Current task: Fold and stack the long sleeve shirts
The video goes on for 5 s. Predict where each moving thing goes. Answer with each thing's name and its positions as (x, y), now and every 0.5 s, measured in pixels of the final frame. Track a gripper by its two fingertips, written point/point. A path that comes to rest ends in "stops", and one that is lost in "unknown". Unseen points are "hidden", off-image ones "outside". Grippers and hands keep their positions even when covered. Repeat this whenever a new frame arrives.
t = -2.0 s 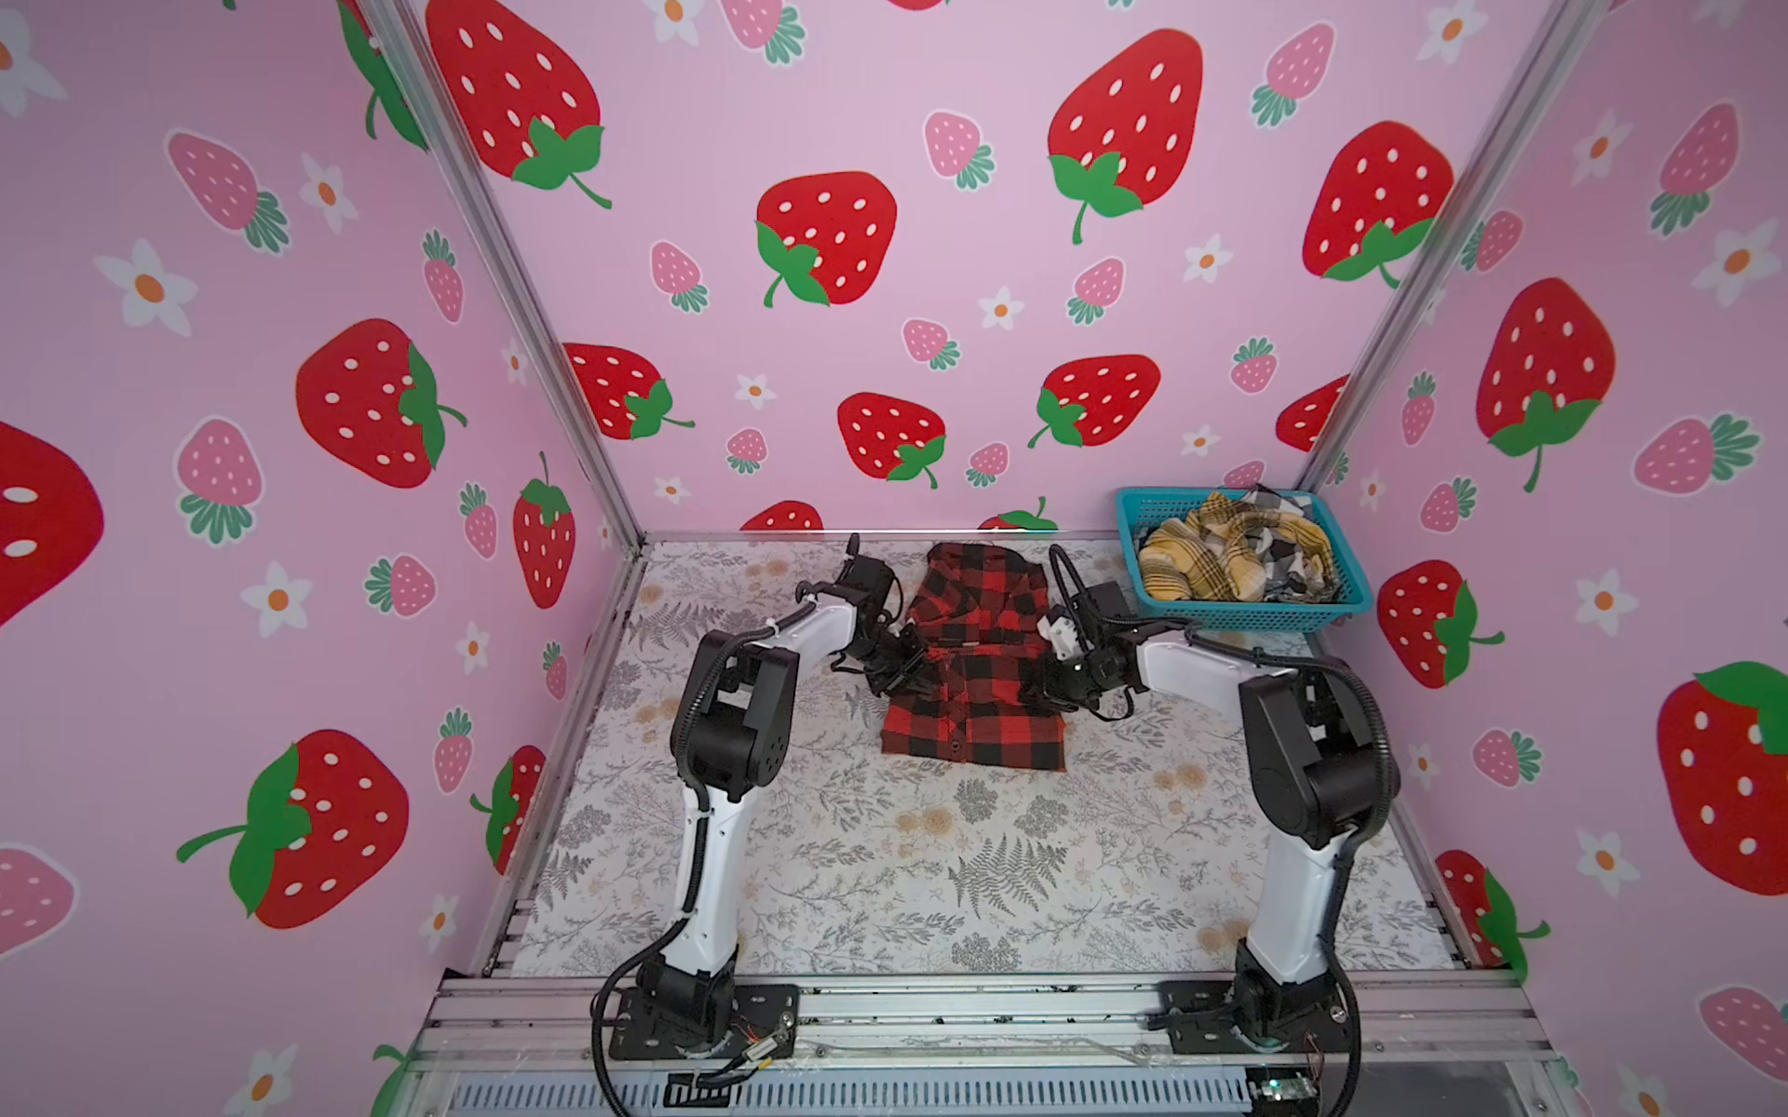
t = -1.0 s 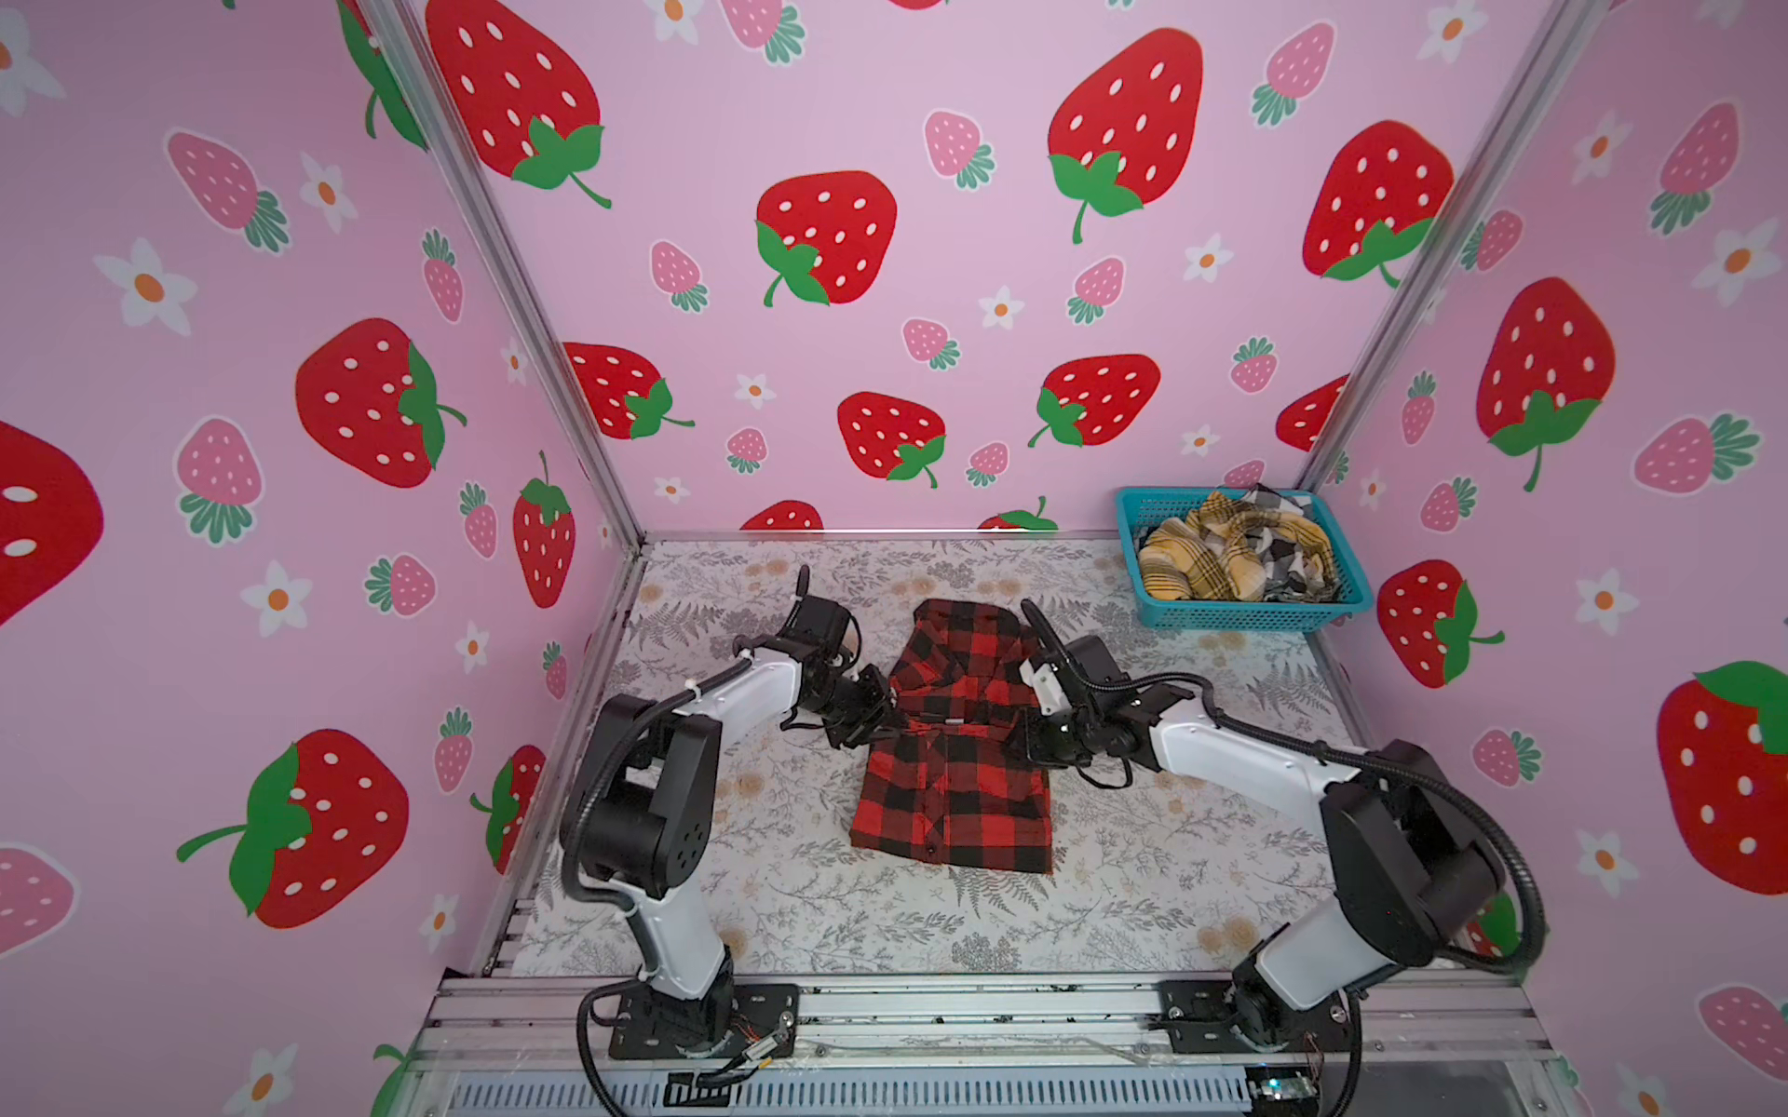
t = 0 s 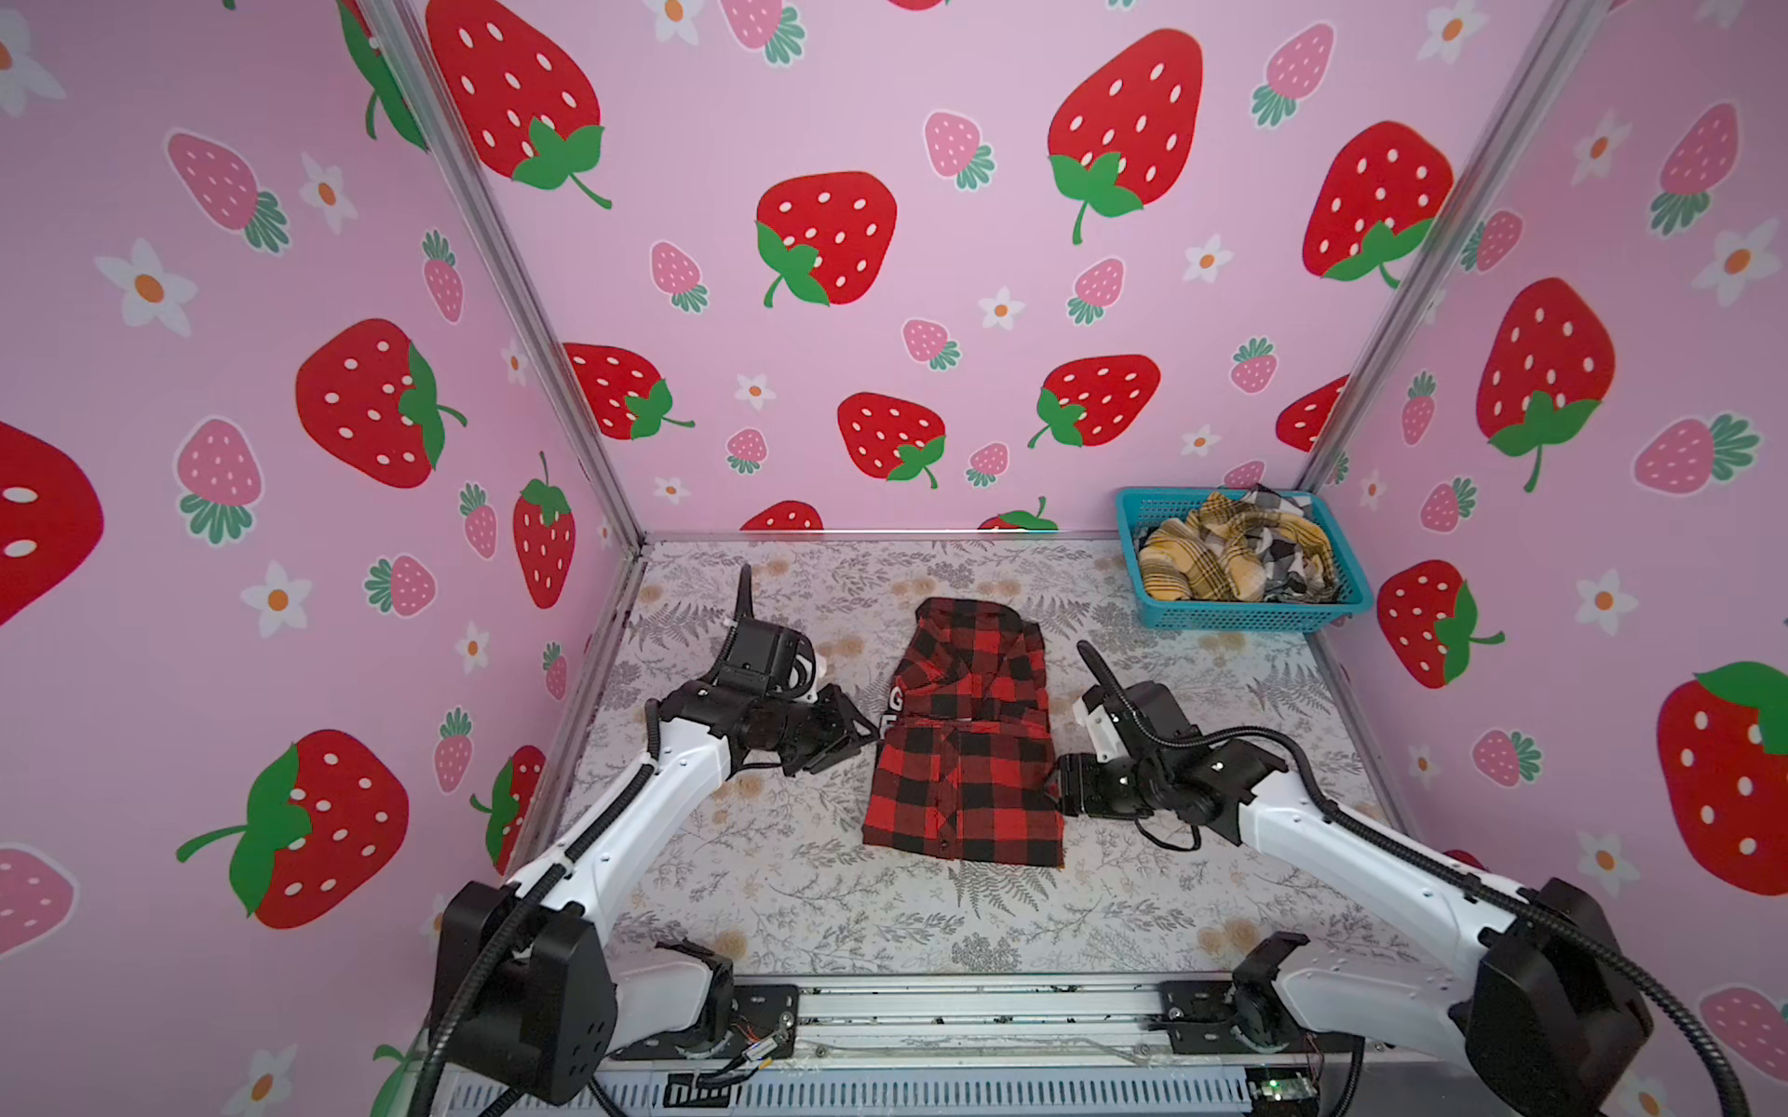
robot's left gripper: (862, 746)/(878, 734) (897, 788)/(898, 787) (909, 825)/(909, 825) (843, 805)/(874, 777) (856, 856)/(883, 824) (868, 857)/(892, 825) (870, 852)/(892, 823) (857, 849)/(884, 822) (891, 854)/(910, 835) (883, 858)/(901, 838) (898, 836)/(899, 835)
robot's right gripper: (1039, 787)/(1072, 795) (1033, 813)/(1042, 815) (1035, 833)/(1047, 837) (1041, 819)/(1083, 832) (1041, 845)/(1077, 862) (1039, 844)/(1061, 856) (1042, 846)/(1066, 861) (1038, 847)/(1058, 861) stops

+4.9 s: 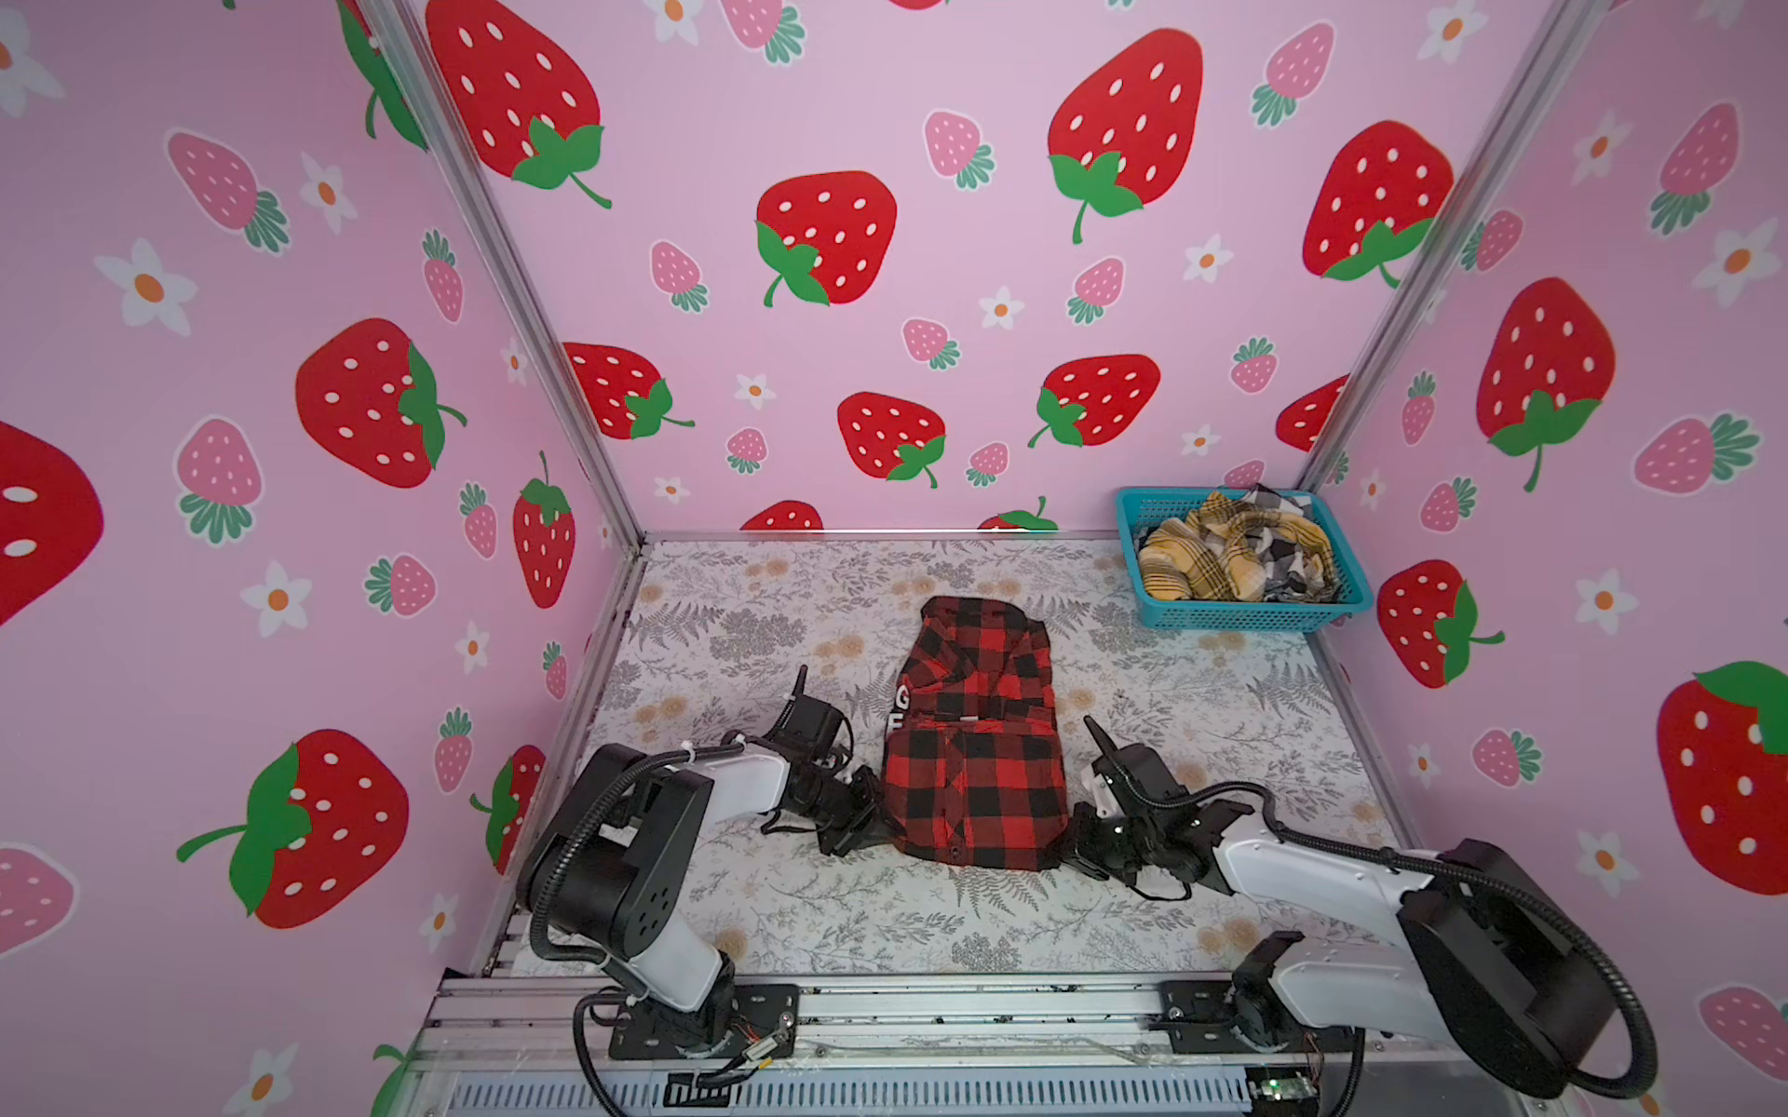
red and black plaid shirt: (975, 740) (967, 771) (981, 782) (1009, 704) (1006, 699) (1003, 694) (990, 744) (977, 790) (975, 790) (963, 772) (956, 763)
robot's left gripper: (899, 836)/(901, 834) (883, 868)/(885, 867) (897, 845)/(898, 843) (924, 668)/(944, 645) (900, 597)/(921, 577) (932, 659)/(949, 646) (895, 718)/(912, 706) (856, 734)/(888, 714) (869, 757)/(886, 744) (894, 697)/(900, 693) (890, 700)/(904, 693)
robot's right gripper: (1048, 853)/(1050, 854) (1043, 883)/(1044, 884) (1061, 866)/(1062, 866) (1082, 674)/(1099, 689) (1063, 599)/(1086, 609) (1051, 659)/(1070, 665) (1018, 717)/(1037, 721) (1024, 724)/(1063, 728) (1016, 701)/(1023, 702) (1042, 714)/(1043, 715) (1031, 700)/(1032, 700)

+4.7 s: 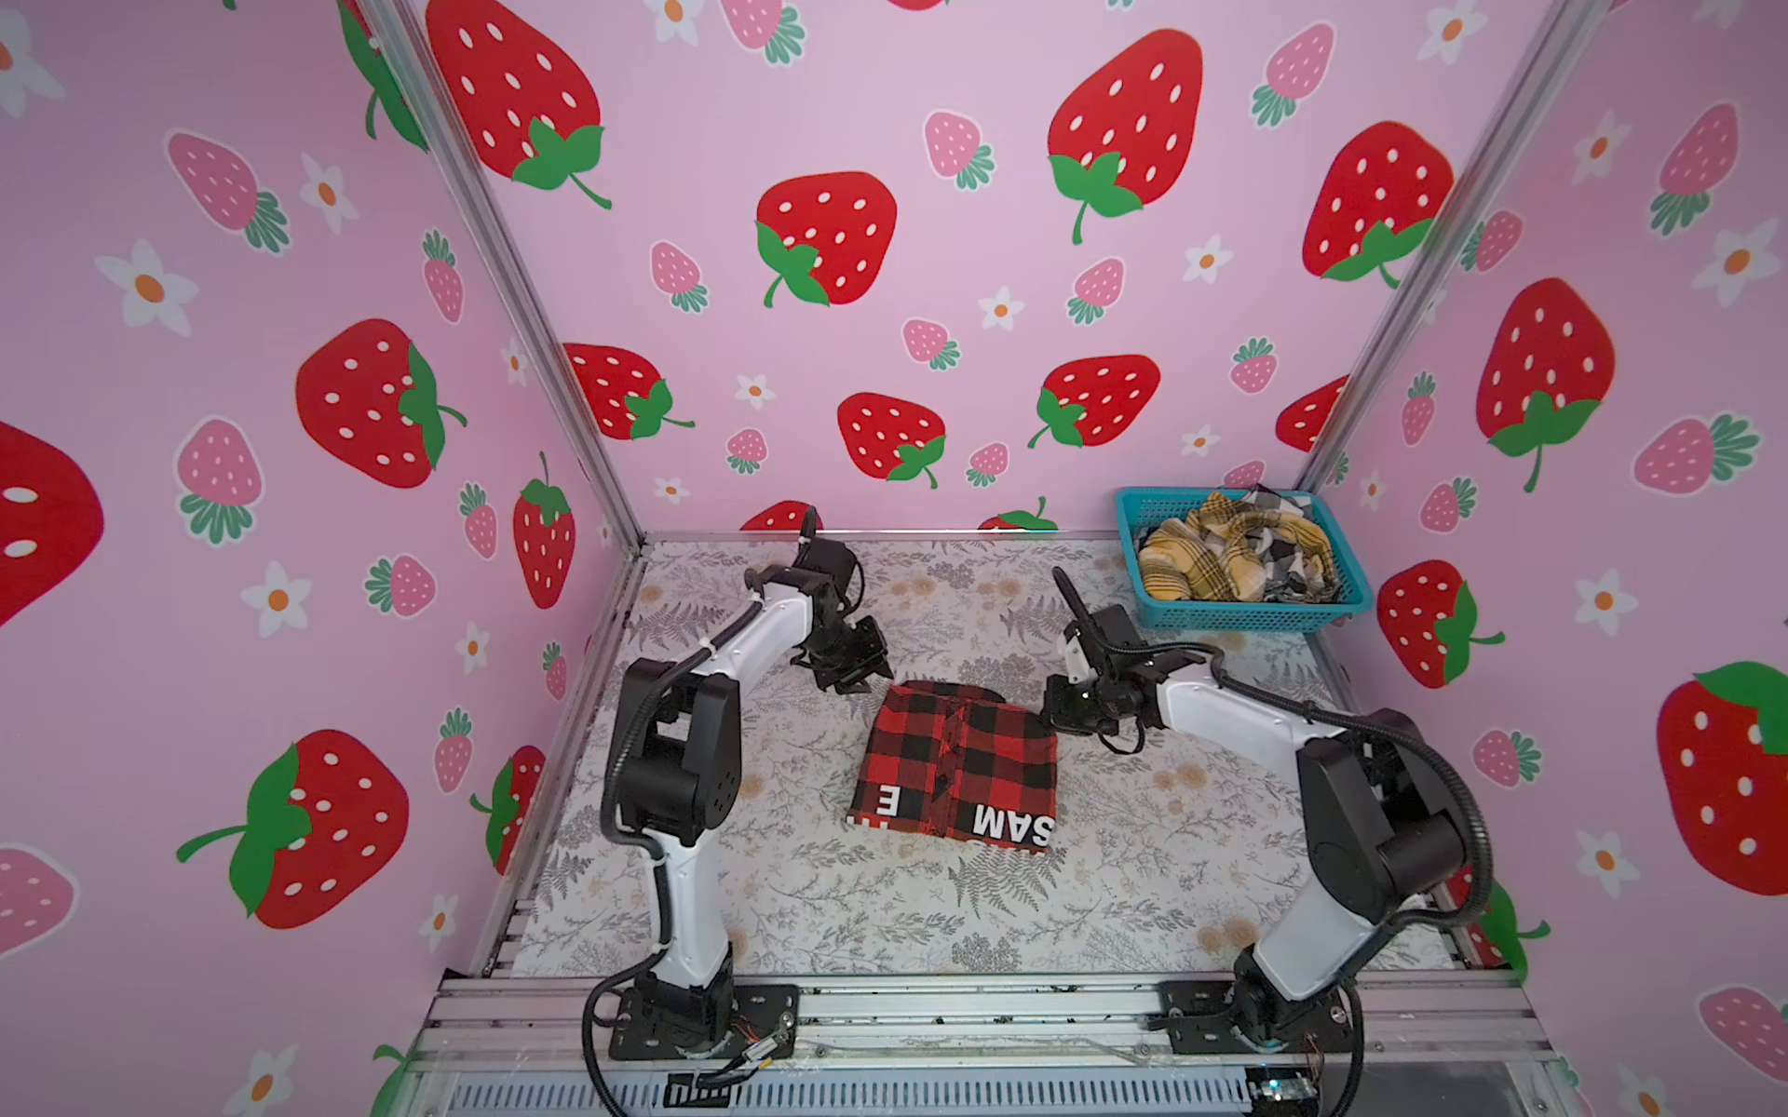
robot's left gripper: (874, 686)/(893, 674) (885, 746)/(893, 742) (865, 775)/(877, 768) (867, 738)/(879, 731) (881, 780)/(890, 775) (854, 725)/(873, 716) (846, 712)/(872, 697) (870, 699)/(877, 695) (859, 691)/(859, 691) (854, 702)/(863, 693) (869, 684)/(880, 677)
robot's right gripper: (1041, 716)/(1042, 716) (1031, 699)/(1032, 699) (1019, 696)/(1041, 699) (1014, 770)/(1023, 770) (997, 771)/(1006, 771) (994, 730)/(1020, 731) (1034, 689)/(1066, 695) (1016, 701)/(1032, 705) (1012, 683)/(1017, 684) (997, 697)/(1026, 701) (1009, 717)/(1027, 717)

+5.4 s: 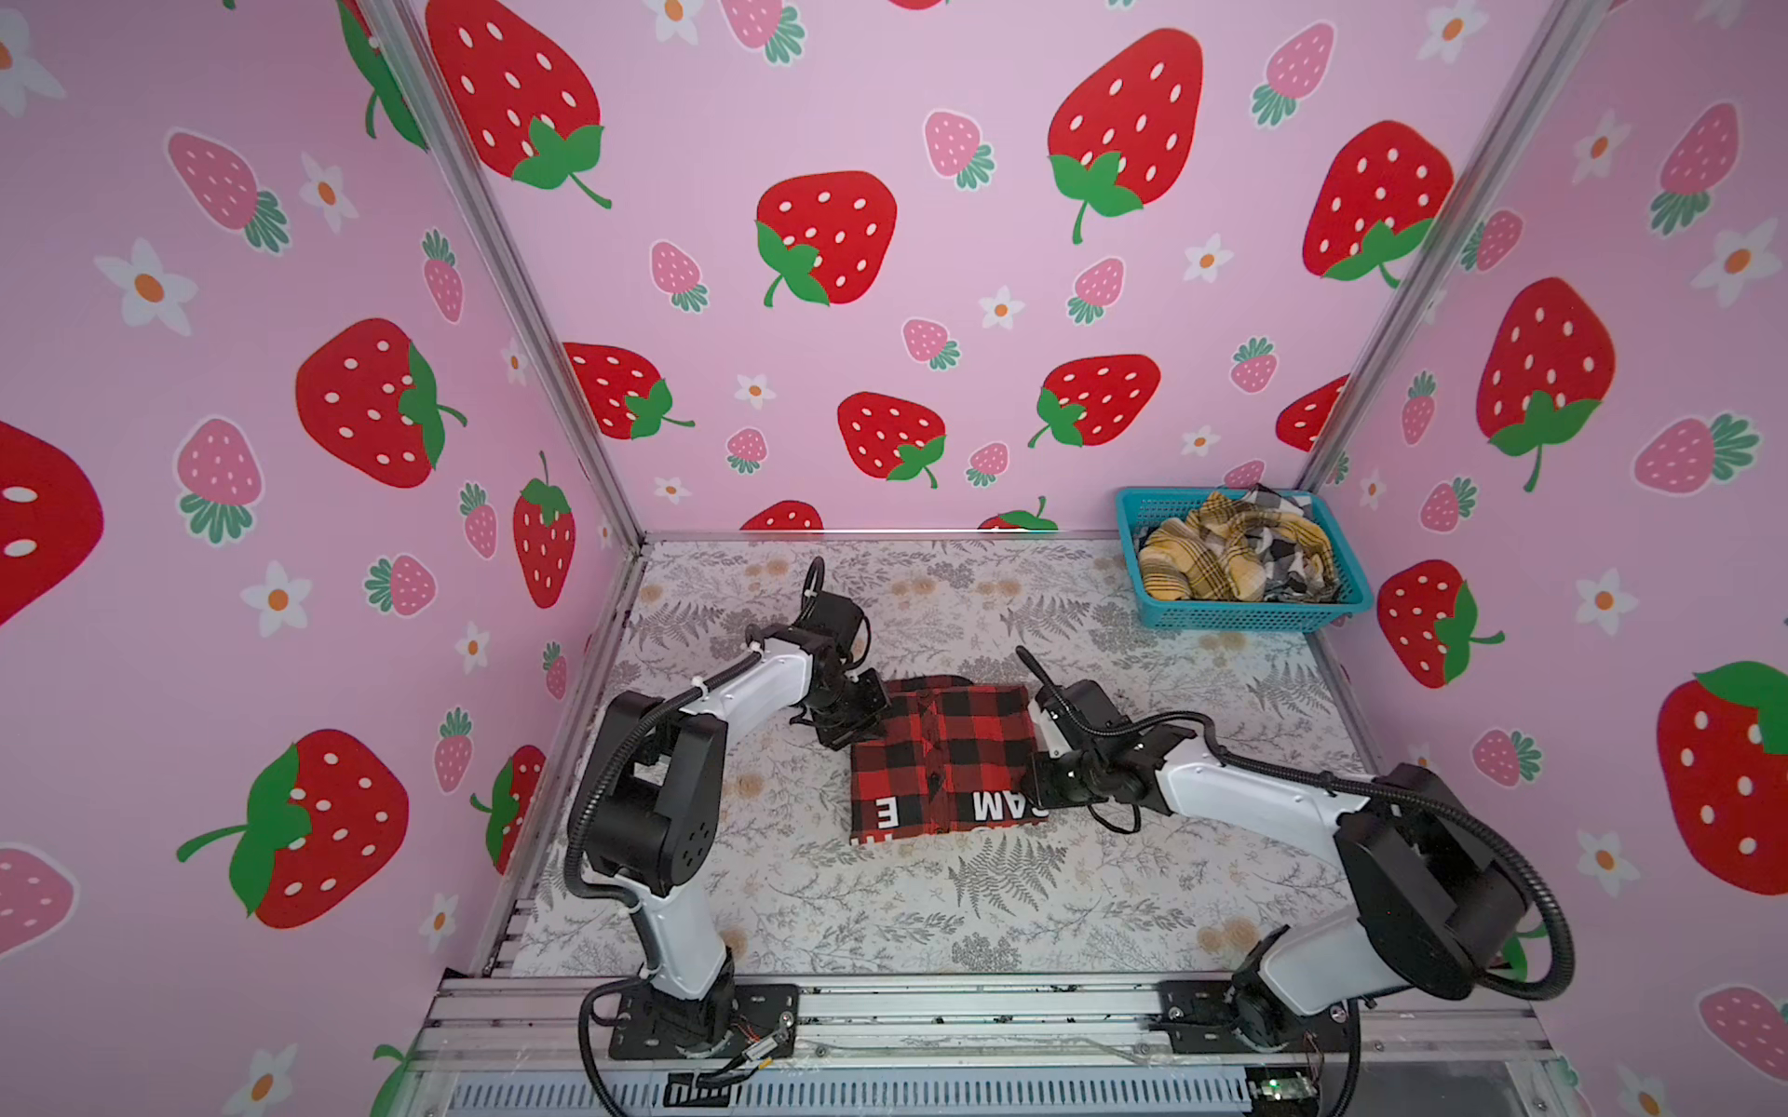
robot's left gripper: (885, 733)/(886, 732) (869, 730)/(878, 726) (883, 721)/(887, 718) (880, 754)/(881, 754) (847, 718)/(847, 718) (815, 728)/(822, 725) (840, 779)/(847, 774) (857, 802)/(860, 799) (807, 786)/(837, 759) (822, 795)/(856, 748) (868, 766)/(882, 720)
robot's right gripper: (1019, 787)/(1030, 787) (1002, 779)/(1017, 778) (1001, 709)/(1012, 710) (991, 711)/(1001, 713) (951, 722)/(966, 721) (947, 774)/(959, 773) (956, 787)/(968, 786) (969, 768)/(997, 767) (996, 762)/(1019, 764) (995, 768)/(1013, 770) (988, 757)/(1002, 759)

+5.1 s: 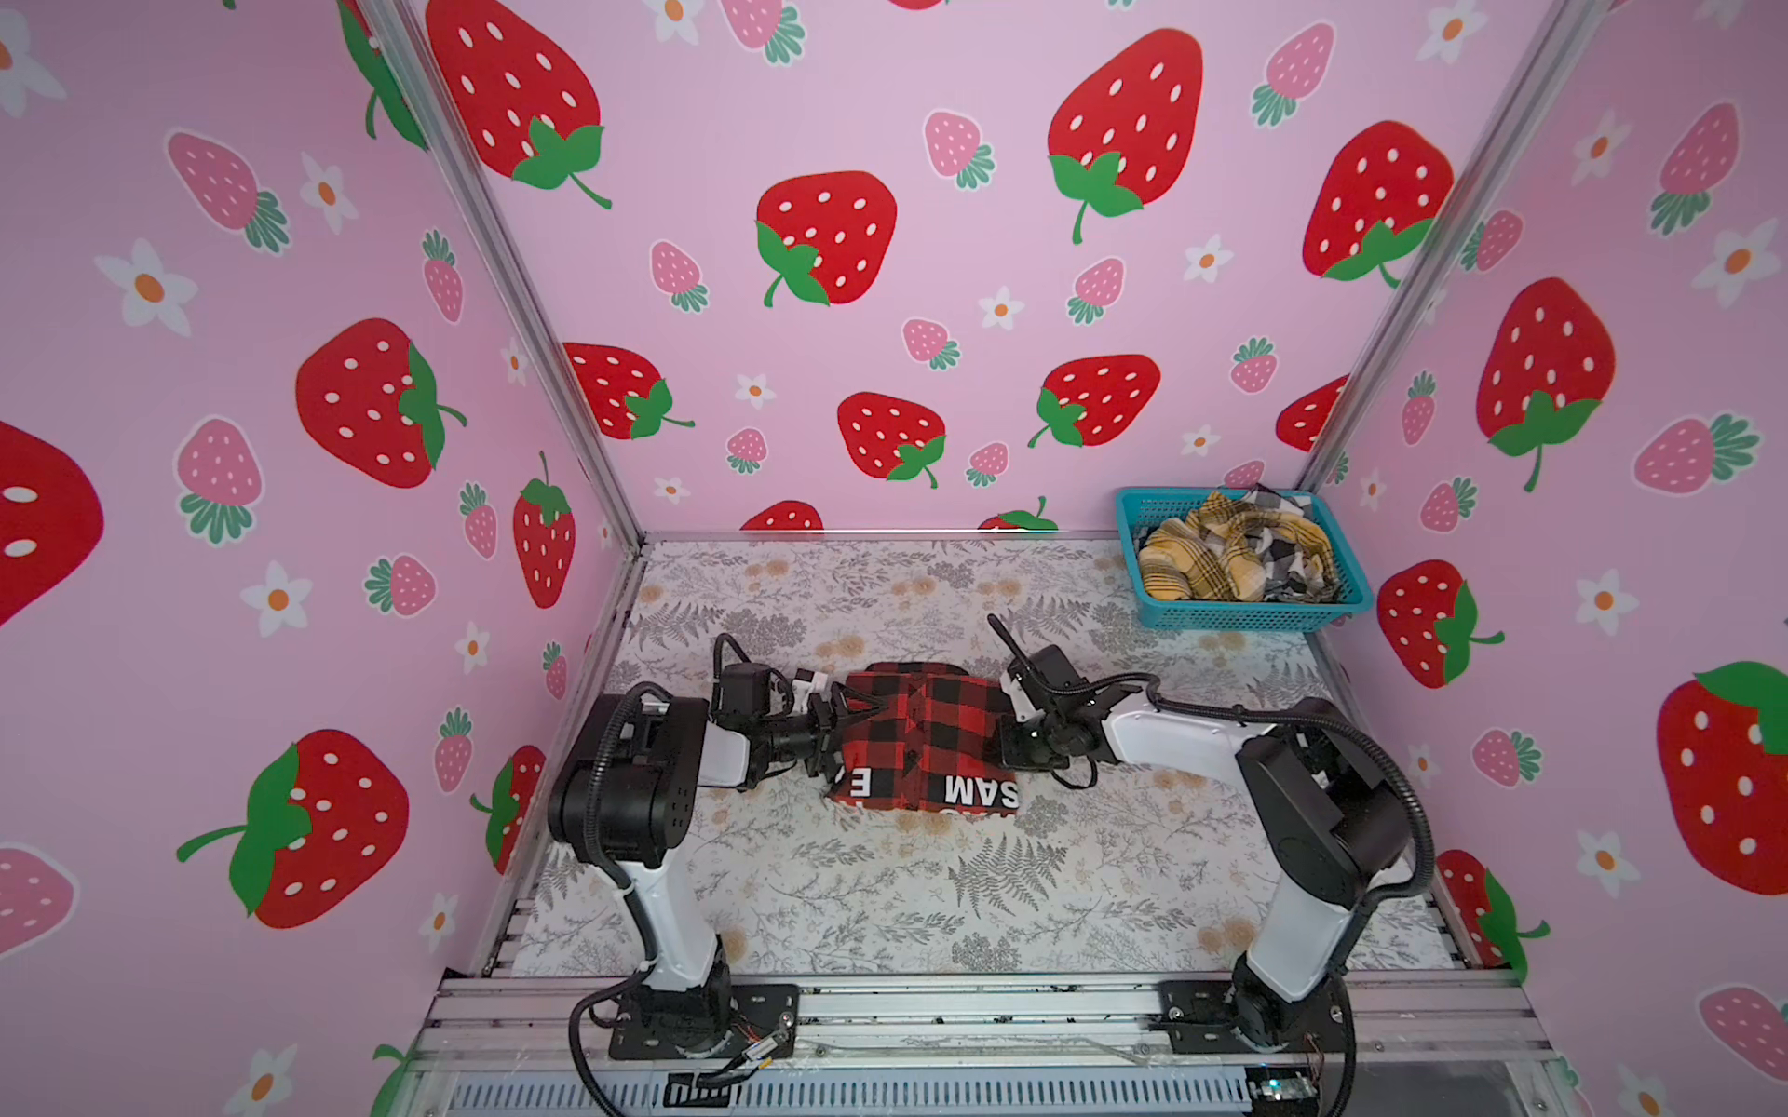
red and black plaid shirt: (925, 740) (925, 737) (897, 718) (874, 711) (881, 737) (887, 763) (888, 769) (918, 781) (958, 791) stops
robot's left gripper: (872, 757)/(885, 715) (885, 748)/(896, 718) (884, 751)/(886, 747) (766, 638)/(773, 636) (847, 729)/(854, 732) (948, 758)/(1020, 788) (788, 770)/(834, 747) (825, 783)/(862, 763) (838, 802)/(875, 780) (873, 801)/(897, 784) (887, 821)/(905, 809)
robot's right gripper: (987, 756)/(1001, 758) (984, 752)/(997, 754) (986, 752)/(1000, 754) (1028, 726)/(1044, 728) (1096, 741)/(1111, 746) (1111, 755)/(1143, 765) (959, 804)/(989, 802) (974, 800)/(975, 800) (1036, 816)/(1051, 818) (1034, 770)/(1058, 772) (1058, 795)/(1063, 796)

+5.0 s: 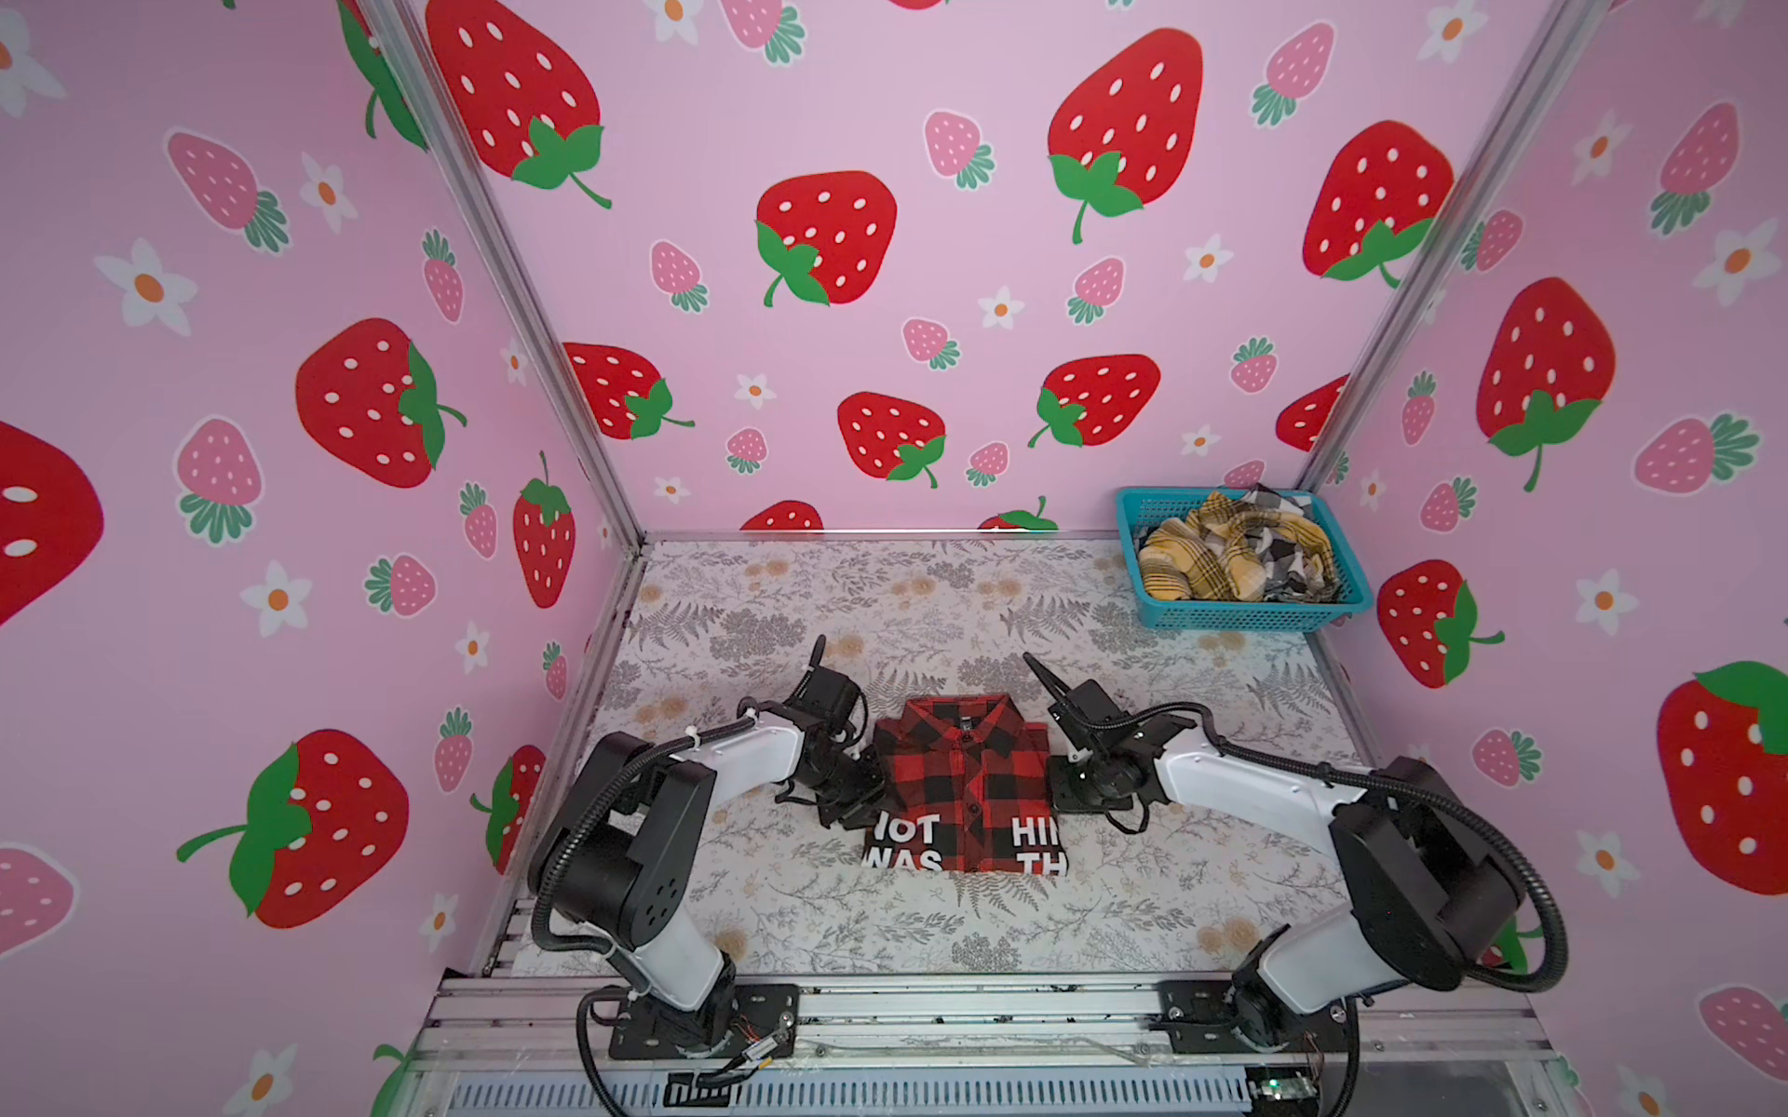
robot's left gripper: (887, 821)/(905, 809) (889, 765)/(890, 764) (896, 811)/(896, 811) (890, 803)/(901, 798) (896, 830)/(896, 830) (892, 790)/(898, 787) (886, 741)/(886, 741) (889, 738)/(889, 738) (887, 711)/(890, 709) (887, 770)/(887, 770) (897, 811)/(897, 811)
robot's right gripper: (1058, 795)/(1063, 796) (1030, 770)/(1038, 770) (1024, 823)/(1031, 824) (1017, 812)/(1026, 812) (1001, 825)/(1010, 825) (998, 809)/(1007, 809) (1007, 733)/(1015, 734) (1013, 752)/(1020, 752) (1006, 736)/(1017, 737) (963, 766)/(974, 766) (963, 810)/(971, 809)

